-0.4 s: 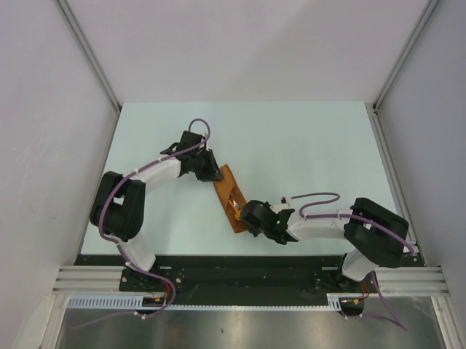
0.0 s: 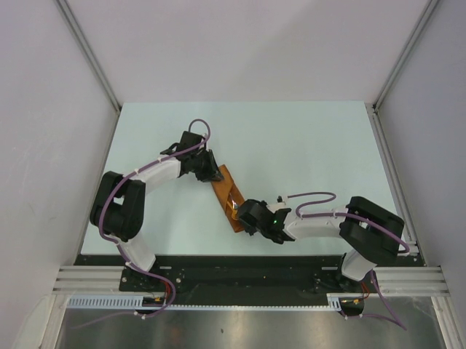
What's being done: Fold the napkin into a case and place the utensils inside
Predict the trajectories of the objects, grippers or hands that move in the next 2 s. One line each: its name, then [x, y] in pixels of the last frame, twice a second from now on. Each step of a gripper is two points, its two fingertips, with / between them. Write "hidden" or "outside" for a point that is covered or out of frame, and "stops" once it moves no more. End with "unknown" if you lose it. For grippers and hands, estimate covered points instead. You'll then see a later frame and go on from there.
robot's right gripper: [237, 215]/[239, 218] [231, 210]/[235, 220] [230, 208]/[233, 218] [228, 204]/[233, 220] [238, 203]/[252, 219]

